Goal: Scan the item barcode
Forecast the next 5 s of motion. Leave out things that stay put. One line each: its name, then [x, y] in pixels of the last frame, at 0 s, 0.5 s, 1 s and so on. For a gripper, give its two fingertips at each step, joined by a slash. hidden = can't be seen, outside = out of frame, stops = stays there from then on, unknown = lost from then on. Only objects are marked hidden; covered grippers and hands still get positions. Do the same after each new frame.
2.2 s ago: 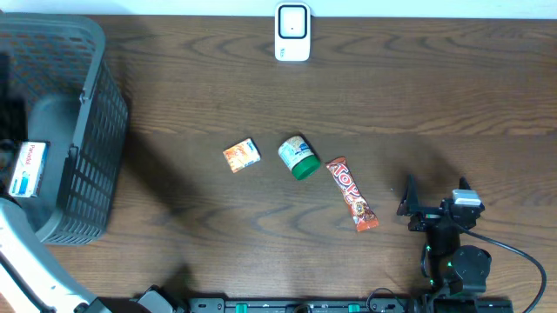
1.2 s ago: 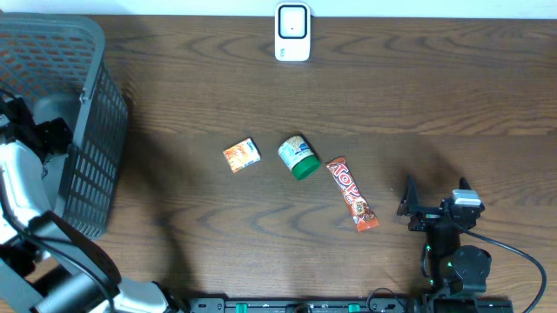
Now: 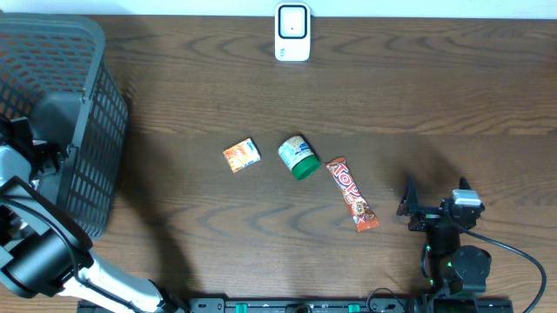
white and blue Panadol box: [28, 169] [30, 168] [33, 167] [40, 163] [42, 158] [44, 155] [44, 156] [43, 151] [38, 121] [99, 119] [203, 134]
robot's left gripper: [7, 172]/[53, 162] [5, 172]/[51, 162] [16, 170]/[59, 157] [36, 169]/[75, 153] [44, 160]/[77, 144] [45, 156]/[69, 145] [55, 165]/[76, 154] [25, 148]/[49, 136] outside/[27, 110] [99, 111]/[118, 103] [206, 126]/[227, 129]

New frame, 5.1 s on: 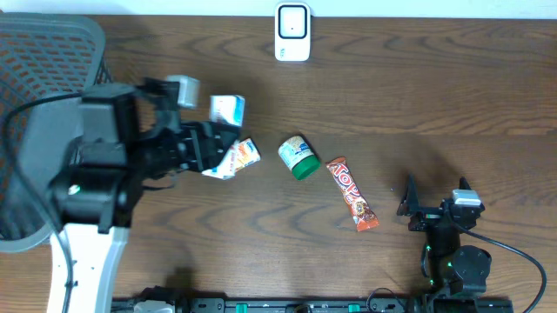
white and blue Panadol box: [224, 136] [271, 154] [304, 176] [295, 173] [290, 174] [287, 171] [292, 172] [286, 174] [281, 176] stops
robot's left gripper: [221, 130]/[241, 134] [263, 147]/[285, 153] [295, 165]/[317, 175] [283, 164]/[301, 175] [287, 161]/[301, 175] [285, 157]/[298, 170] [289, 161]/[301, 174] [283, 144]/[299, 170] [276, 130]/[313, 156] [203, 142]/[259, 166] [194, 147]/[251, 171]
robot's right gripper: [411, 175]/[457, 178] [411, 175]/[457, 178] [411, 175]/[457, 178] [411, 175]/[458, 178] [412, 174]/[456, 179] [393, 180]/[431, 178] [438, 192]/[484, 206] [431, 194]/[478, 205] [399, 207]/[441, 206] [362, 232]/[388, 220] [355, 218]/[373, 203]

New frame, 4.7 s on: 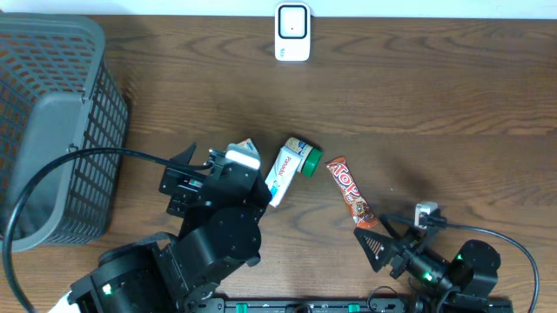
white and blue Panadol box: [280, 177] [280, 177] [280, 177] [280, 177] [280, 177] [280, 177] [279, 177] [276, 177] [272, 174] [289, 171] [298, 157]
robot's left gripper: [195, 146]/[252, 170] [186, 145]/[244, 166] [119, 155]/[189, 158] [86, 172]/[159, 171] stops
robot's right gripper: [358, 228]/[378, 217] [357, 191]/[377, 190] [321, 172]/[351, 169] [283, 197]/[309, 185] [278, 196]/[304, 188] [273, 186]/[298, 181] [273, 182]/[286, 179] [272, 185]/[273, 185] [265, 181]/[265, 181] [289, 188]/[289, 187] [295, 166]/[295, 166]

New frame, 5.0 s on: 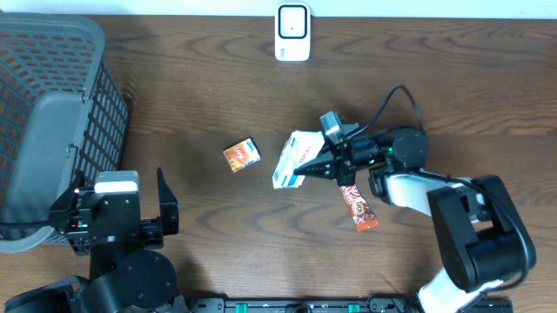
white and blue Panadol box: [297, 159] [324, 132] [321, 133] [304, 145] [300, 146] [303, 127] [316, 92] [327, 72] [319, 45] [306, 34] [315, 25]
robot's right gripper: [294, 169]/[294, 168] [321, 141]/[320, 140] [322, 138]/[322, 138] [294, 160]/[294, 159] [292, 148]/[292, 148] [293, 140]/[293, 139] [312, 97]/[312, 97] [320, 84]/[320, 84] [309, 21]/[309, 21] [298, 26]/[298, 26] [315, 21]/[315, 21]

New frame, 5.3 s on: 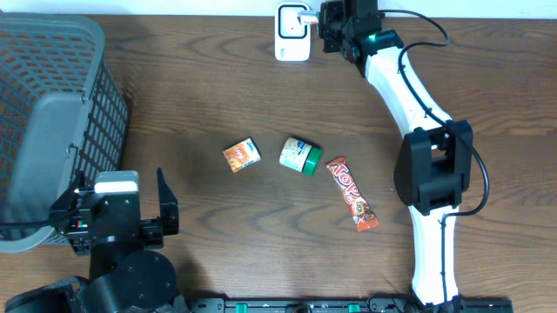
white and blue Panadol box: [321, 18] [313, 29] [354, 56] [464, 104] [506, 144] [539, 178] [540, 190] stops
red wrapped candy bar: [352, 194] [352, 194] [352, 194] [352, 194] [352, 194] [352, 194] [352, 194] [352, 194] [352, 194] [353, 193] [341, 199]
robot's right gripper: [318, 16]/[318, 16] [305, 32]/[305, 32] [355, 52]/[355, 53] [496, 105]/[497, 105] [555, 151]/[555, 151] [550, 149]/outside [533, 76]/outside [350, 125]/[390, 134] [329, 188]/[369, 185] [337, 201]/[367, 199] [347, 192]/[351, 192]

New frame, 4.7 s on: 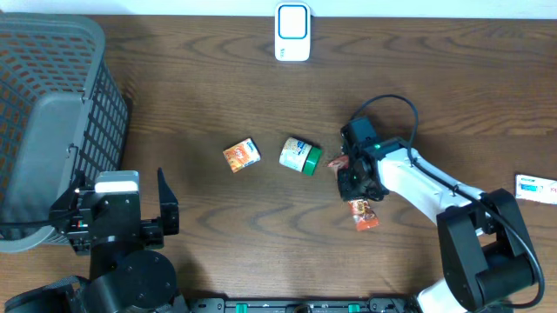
red wrapped candy bar: [353, 193] [333, 203] [322, 197] [318, 173] [294, 176] [266, 199] [254, 223] stops
robot's right gripper: [345, 193]/[359, 192] [329, 203]/[333, 203] [318, 196]/[320, 197] [314, 173]/[313, 173] [287, 179]/[285, 175] [276, 196]/[267, 176] [283, 190]/[272, 164] [251, 213]/[264, 195] [244, 223]/[262, 195] [234, 230]/[248, 196] [223, 224]/[226, 213]

